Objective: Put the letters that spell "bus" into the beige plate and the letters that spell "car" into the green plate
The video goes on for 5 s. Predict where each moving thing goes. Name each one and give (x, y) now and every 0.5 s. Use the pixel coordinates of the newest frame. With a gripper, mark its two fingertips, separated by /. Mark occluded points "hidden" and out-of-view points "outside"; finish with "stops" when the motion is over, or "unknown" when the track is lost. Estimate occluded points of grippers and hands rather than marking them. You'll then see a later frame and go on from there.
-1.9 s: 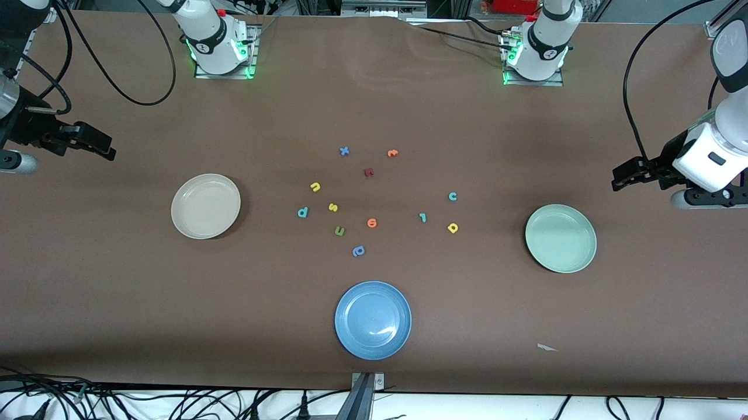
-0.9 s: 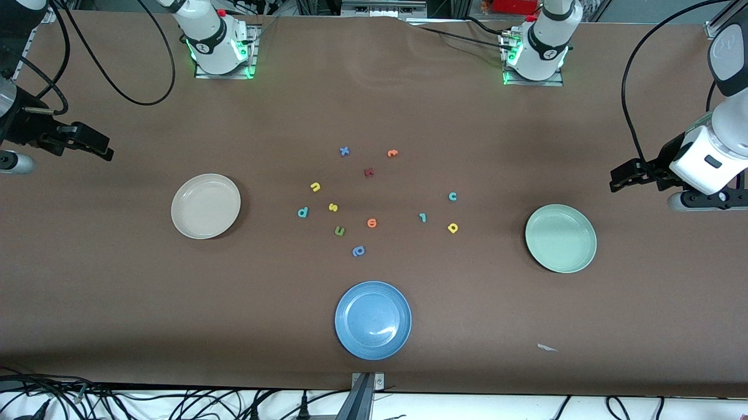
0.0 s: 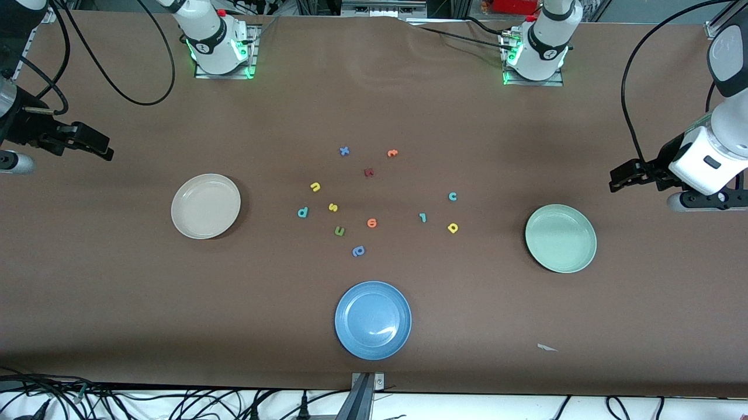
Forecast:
robot's left gripper: (612, 188)/(656, 187) (612, 188)/(655, 187) (612, 188)/(655, 187) (613, 188)/(656, 186) (613, 188)/(657, 186) (613, 188)/(657, 186) (613, 188)/(657, 186) (613, 188)/(657, 187) (613, 188)/(657, 187) (610, 188)/(654, 187) (566, 193)/(607, 192)

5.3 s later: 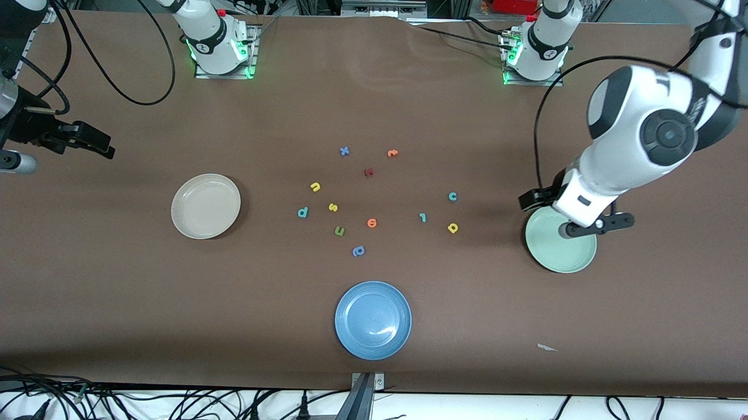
robot's left gripper: (525, 206)/(563, 200) (485, 213)/(518, 205) (459, 209)/(489, 204) (449, 202)/(477, 197) (445, 200)/(468, 195) (444, 201)/(463, 197) (441, 199)/(460, 196) (443, 200)/(461, 196) (445, 199)/(459, 197) (448, 200)/(455, 198) (455, 207)/(462, 206)
robot's right gripper: (66, 150)/(111, 155) (116, 151)/(161, 149) (218, 181)/(255, 179) (278, 188)/(309, 194) (285, 198)/(313, 205) (290, 206)/(310, 211) (297, 211)/(307, 214) (296, 212)/(305, 214) (250, 209)/(260, 209) (216, 202)/(225, 201) (206, 199)/(215, 198)

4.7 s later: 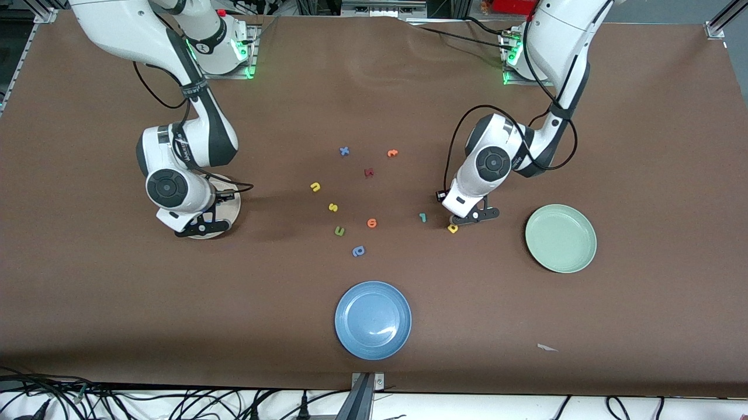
robot's left gripper: (448, 200)/(455, 199) (468, 211)/(475, 209) (530, 227)/(538, 226) (554, 233)/(562, 233) (546, 235)/(565, 234) (500, 232)/(531, 226) (455, 227)/(484, 217) (437, 230)/(464, 220) (443, 232)/(465, 224) (442, 231)/(462, 223) (444, 230)/(456, 225)
robot's right gripper: (210, 201)/(219, 200) (205, 198)/(217, 196) (215, 193)/(246, 192) (277, 186)/(302, 197) (307, 183)/(323, 198) (310, 181)/(321, 194) (310, 182)/(319, 192) (312, 185)/(318, 191) (292, 185)/(298, 189) (231, 185)/(239, 187) (192, 186)/(201, 187)

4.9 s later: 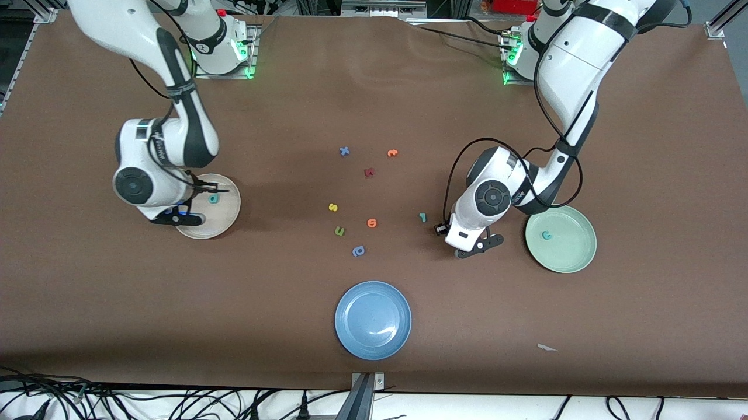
robot's left gripper: (443, 230)/(457, 225) (446, 230)/(454, 227) (470, 241)/(479, 237) (528, 238)/(538, 236) (573, 232)/(583, 232) (573, 230)/(586, 230) (560, 236)/(592, 235) (512, 234)/(544, 226) (448, 223)/(476, 210) (420, 225)/(441, 209) (416, 222)/(434, 207)
robot's right gripper: (197, 186)/(206, 187) (181, 186)/(189, 187) (185, 191)/(195, 191) (183, 188)/(209, 189) (234, 188)/(259, 194) (274, 197)/(297, 207) (317, 193)/(337, 203) (323, 201)/(341, 210) (325, 201)/(341, 209) (329, 204)/(336, 207) (298, 202)/(306, 205)

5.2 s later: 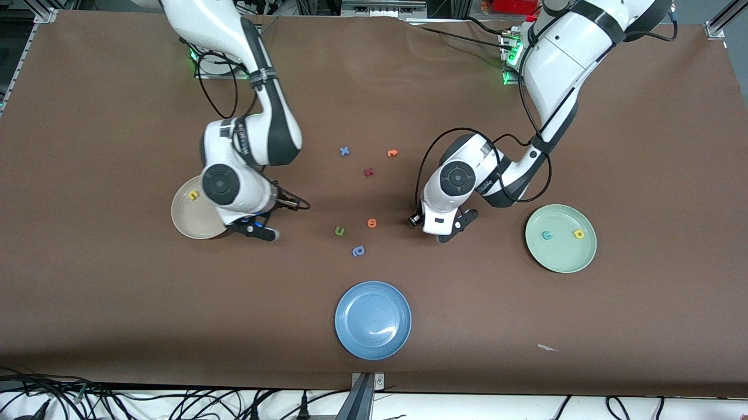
robot's left gripper: (415, 220)/(432, 207) (418, 221)/(433, 209) (414, 217)/(429, 207) (414, 216)/(424, 208) (417, 214)/(420, 211) (419, 213)/(420, 213) (417, 227)/(424, 222) (413, 239)/(422, 231) (411, 241)/(419, 233) stops
robot's right gripper: (280, 200)/(288, 203) (229, 201)/(238, 202) (195, 211)/(204, 211) (188, 213)/(206, 214) (189, 209)/(219, 210) (186, 206)/(219, 206) (170, 202)/(208, 197) (152, 182)/(192, 175) (147, 167)/(189, 165) (132, 156)/(175, 155) (124, 135)/(168, 134)

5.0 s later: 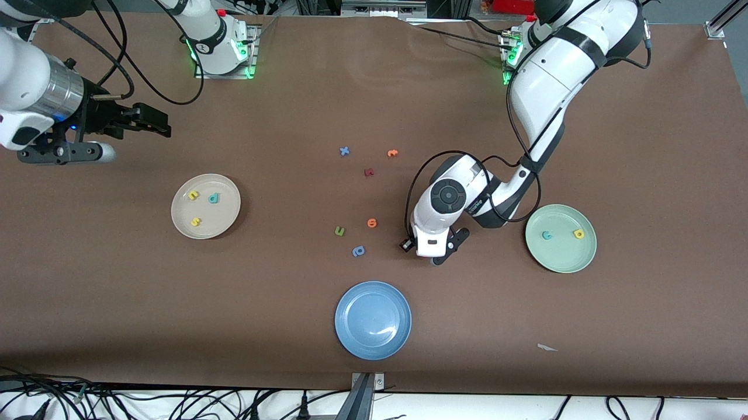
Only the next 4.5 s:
robot's left gripper: (410, 241)/(415, 237) (421, 248)/(426, 244) (501, 248)/(507, 244) (566, 243)/(572, 241) (564, 242)/(583, 237) (581, 252)/(617, 245) (603, 237)/(642, 232) (616, 222)/(656, 219) (626, 210)/(666, 209) (627, 207)/(670, 207)
robot's right gripper: (124, 135)/(167, 133) (91, 145)/(136, 147) (39, 134)/(86, 137) (45, 129)/(92, 131) (55, 146)/(99, 148) (63, 152)/(107, 154) stops

